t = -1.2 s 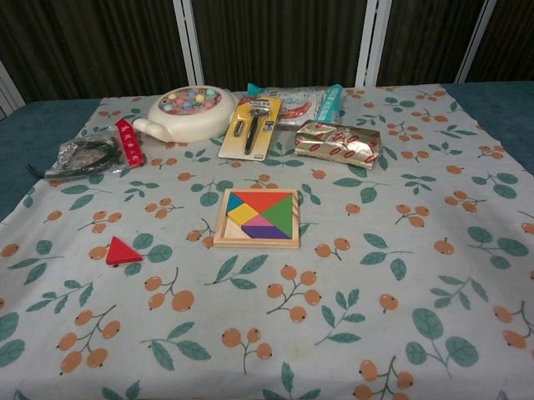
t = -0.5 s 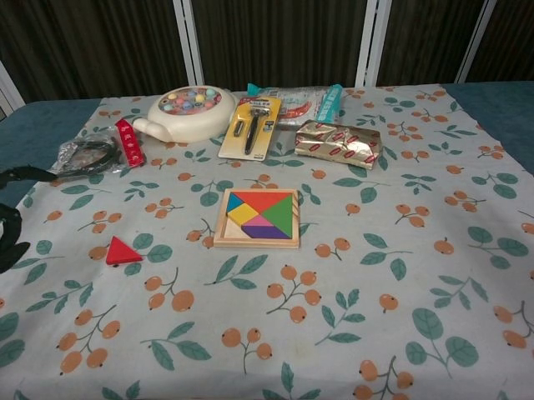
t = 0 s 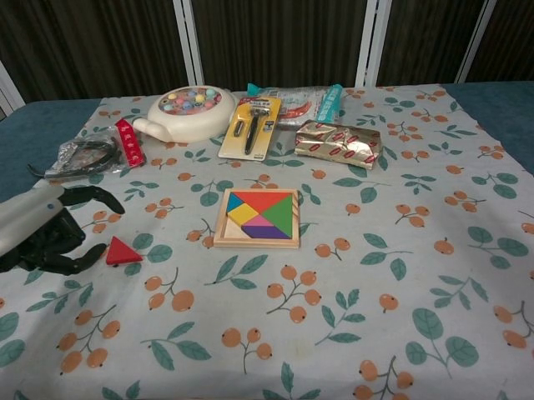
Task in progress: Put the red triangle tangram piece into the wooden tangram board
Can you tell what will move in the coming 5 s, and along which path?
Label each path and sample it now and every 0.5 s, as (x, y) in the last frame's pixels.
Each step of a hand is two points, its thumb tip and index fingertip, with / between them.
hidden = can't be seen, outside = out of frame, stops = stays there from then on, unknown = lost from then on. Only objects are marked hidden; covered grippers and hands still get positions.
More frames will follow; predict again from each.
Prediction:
red triangle tangram piece: (121, 252) (121, 252) (121, 252) (120, 252) (117, 248) (135, 230) (181, 216) (211, 217) (221, 220) (227, 225) (228, 226)
left robot hand: (105, 246)/(123, 212) (133, 258)/(147, 228) (127, 262)/(140, 238) (124, 262)/(133, 243) (122, 259)/(128, 243) (139, 240)/(146, 225) (184, 227)/(191, 211) (215, 229)/(221, 212) (225, 232)/(230, 215) (231, 237)/(236, 220) (233, 237)/(238, 221)

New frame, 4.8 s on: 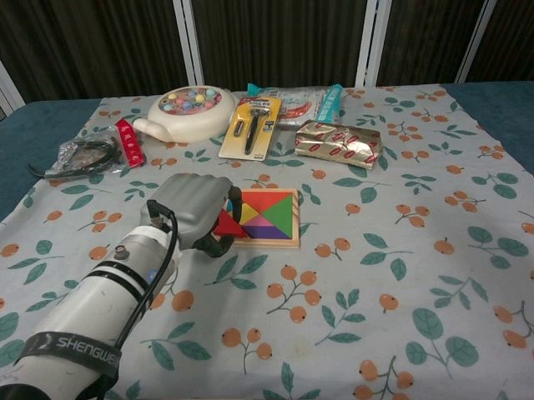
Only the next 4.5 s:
left robot hand: (232, 237)/(237, 221) (234, 238)/(239, 222) (235, 237)/(241, 223) (235, 232)/(245, 208) (211, 227)/(222, 200) (210, 234)/(220, 211) (211, 238)/(219, 217) (214, 241)/(224, 221) (213, 241)/(224, 215) (200, 237)/(215, 202)

